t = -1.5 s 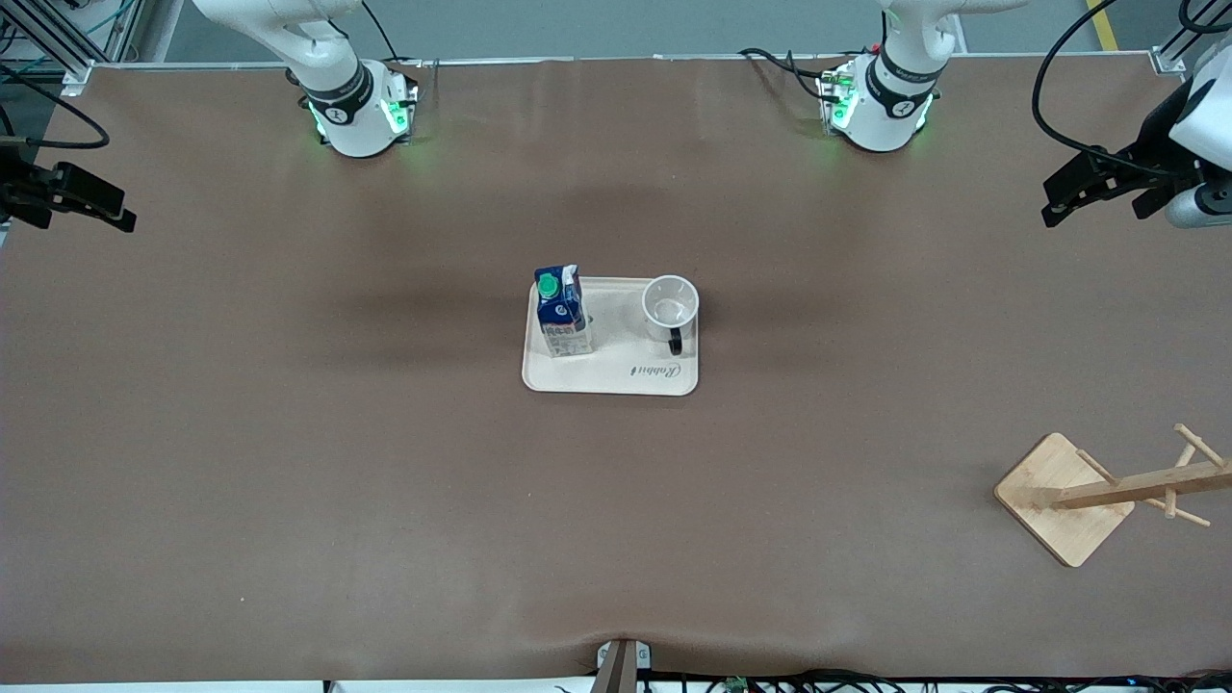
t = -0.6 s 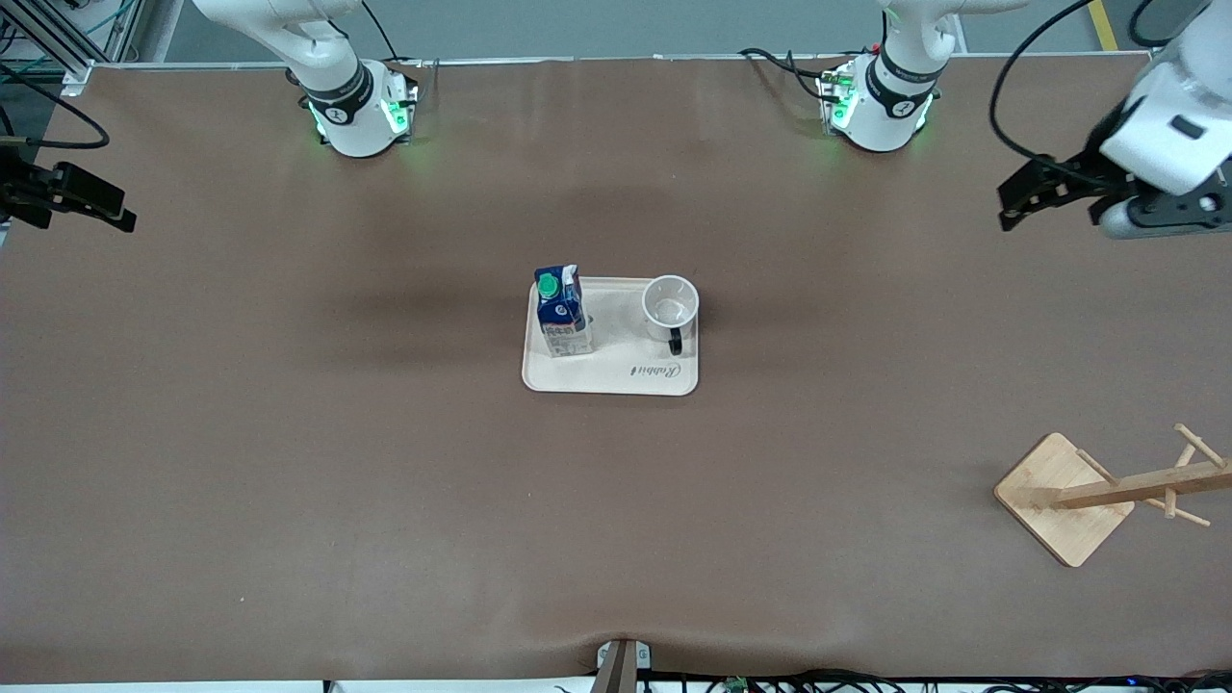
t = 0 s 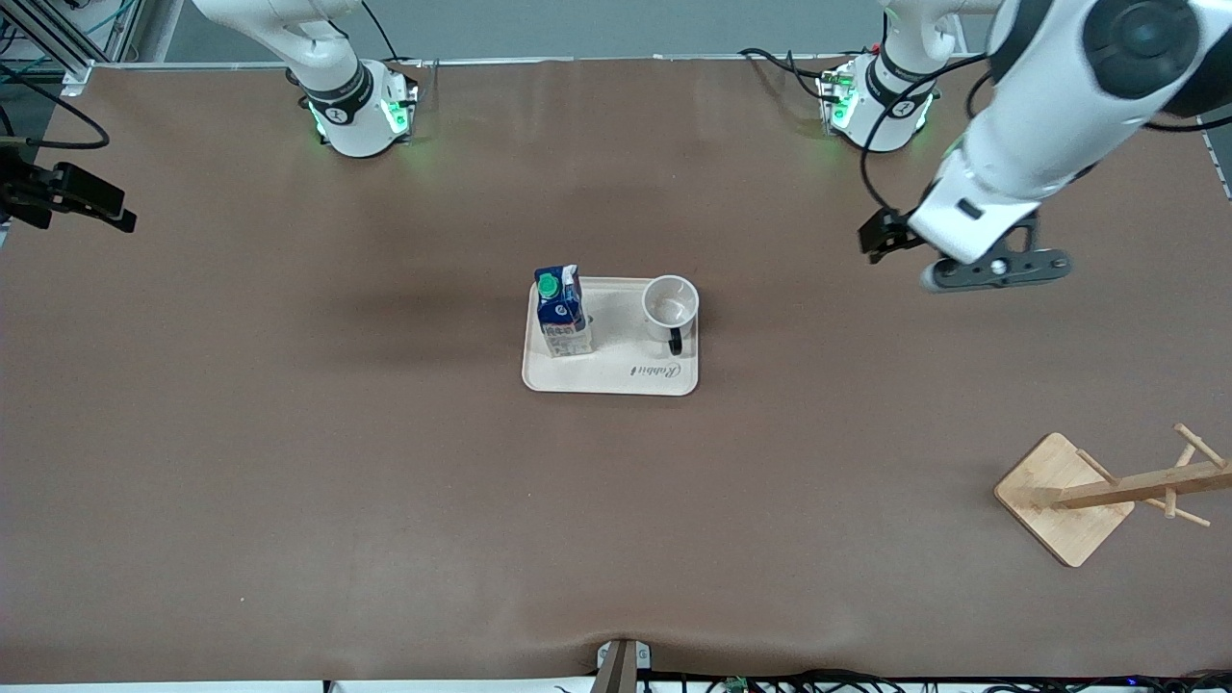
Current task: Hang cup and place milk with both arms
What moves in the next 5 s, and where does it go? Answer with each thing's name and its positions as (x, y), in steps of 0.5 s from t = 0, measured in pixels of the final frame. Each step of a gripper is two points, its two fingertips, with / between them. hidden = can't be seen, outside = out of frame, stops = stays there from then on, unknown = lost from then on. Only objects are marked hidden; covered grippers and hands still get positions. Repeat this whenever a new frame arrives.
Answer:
white smiley mug with black handle: (670, 310) (670, 310) (670, 310) (668, 314) (666, 319) (714, 324) (769, 329) (841, 331) (953, 324) (1066, 317) (1121, 345)
robot's left gripper: (877, 255)/(950, 249) (768, 285)/(829, 272) (689, 296)/(740, 279) (672, 307)/(712, 290) (681, 308)/(693, 303) (686, 319)/(689, 318) (748, 319)/(752, 318) (885, 311)/(890, 310) (1007, 303)/(1013, 303) (1113, 311)/(1119, 311) (1167, 351)/(1173, 352)
robot's right gripper: (52, 221)/(130, 224) (53, 222)/(132, 225) (62, 231)/(141, 232) (110, 258)/(191, 253) (144, 285)/(219, 281) (233, 304)/(294, 297) (368, 272)/(432, 272) (488, 285)/(550, 280) (520, 288)/(579, 282) stops

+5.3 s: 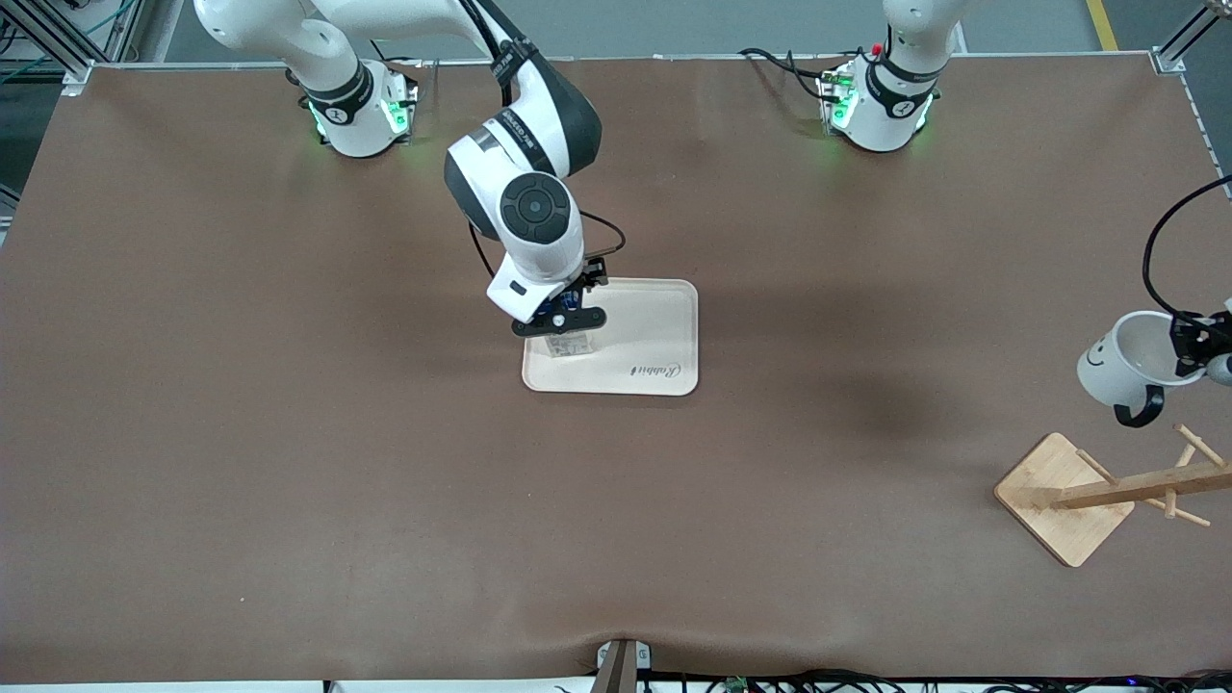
blue and white milk carton: (562, 312) (566, 316) (514, 321) (371, 330) (263, 345) (235, 351) stops
white smiley mug with black handle: (1136, 364) (1155, 387) (1172, 387) (1155, 440) (1152, 452) (1159, 436) (1153, 450) (1150, 457) (1156, 444) (1149, 456) (1153, 447)
robot's left gripper: (1182, 370)/(1188, 371) (1203, 393)/(1209, 394) (1223, 393)/(1230, 395) (1226, 401)/outside (1188, 402)/outside (1139, 371)/(1221, 368) (1113, 341)/(1196, 339) (1069, 279)/(1163, 280) (1038, 227)/(1131, 230) (1050, 205)/(1140, 203) (1059, 204)/(1149, 199)
robot's right gripper: (531, 294)/(585, 286) (547, 297)/(577, 293) (494, 299)/(527, 299) (332, 303)/(368, 302) (202, 337)/(233, 339) (191, 332)/(220, 333) (197, 332)/(225, 332) (184, 329)/(236, 329) (177, 322)/(231, 322) (104, 347)/(170, 345) outside/(80, 339)

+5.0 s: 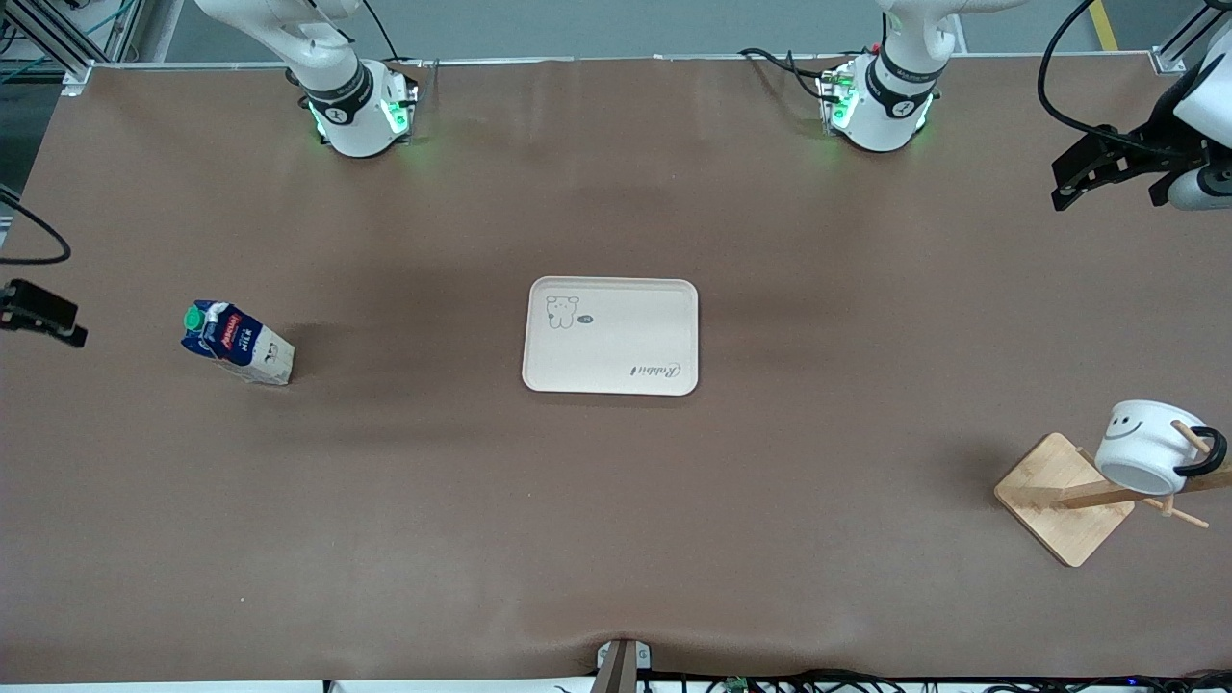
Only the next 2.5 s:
robot's left gripper: (1059, 204)/(1149, 199) (1062, 211)/(1149, 205) (1060, 213)/(1145, 209) (1065, 214)/(1151, 209) (1088, 215)/(1173, 207) (1088, 218)/(1173, 209)
robot's right gripper: outside/(80, 339) (35, 255)/(118, 245) (15, 239)/(95, 234) outside/(57, 220) outside/(74, 215) (11, 210)/(93, 218)

